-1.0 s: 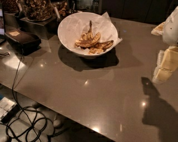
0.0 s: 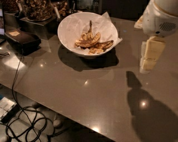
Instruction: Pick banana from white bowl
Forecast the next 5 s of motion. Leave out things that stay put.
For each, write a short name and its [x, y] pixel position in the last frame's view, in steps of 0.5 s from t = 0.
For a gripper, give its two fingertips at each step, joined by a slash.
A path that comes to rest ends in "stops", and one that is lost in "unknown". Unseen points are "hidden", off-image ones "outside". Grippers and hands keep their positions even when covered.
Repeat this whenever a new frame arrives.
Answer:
robot gripper: [144, 72]/[135, 27] [131, 63]/[119, 21] [122, 57]/[110, 16] [114, 49]/[102, 10] [111, 47]/[99, 9] [106, 46]/[94, 9] [101, 43]/[87, 11] [98, 43]/[84, 15] [95, 44]/[84, 21] [93, 44]/[85, 29] [91, 43]/[86, 34]

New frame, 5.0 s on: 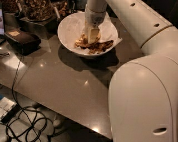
overripe spotted banana: [89, 41] [89, 41] [90, 41] [90, 42] [91, 42] [91, 42] [92, 42] [94, 41] [97, 40] [97, 41] [99, 43]
robot gripper: [91, 43]/[86, 34] [91, 45]/[86, 36] [91, 46]/[86, 37] [92, 48]/[87, 38] [92, 51]/[87, 40] [92, 50]/[88, 40] [92, 48]/[88, 40] [94, 48]/[91, 39] [97, 47]/[94, 38] [96, 49]/[94, 39] [98, 51]/[95, 40]

